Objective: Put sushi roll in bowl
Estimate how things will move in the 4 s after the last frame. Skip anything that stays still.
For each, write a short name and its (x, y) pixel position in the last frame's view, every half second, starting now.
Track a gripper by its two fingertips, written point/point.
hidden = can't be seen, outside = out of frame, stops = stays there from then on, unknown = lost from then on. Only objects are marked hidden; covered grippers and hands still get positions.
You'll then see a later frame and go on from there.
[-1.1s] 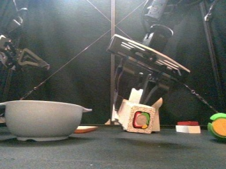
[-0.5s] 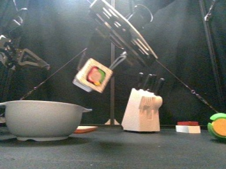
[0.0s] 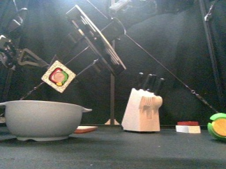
toy sushi roll: (59, 77) (58, 90) (59, 90) hidden hidden hidden hidden hidden hidden
right gripper: (49, 67)/(69, 82) (48, 80)/(69, 93) (49, 81)/(69, 93) (48, 79)/(67, 94) (47, 78)/(66, 95) (52, 79)/(70, 95) (66, 69)/(82, 82) (72, 69)/(90, 78) (76, 69)/(94, 75)

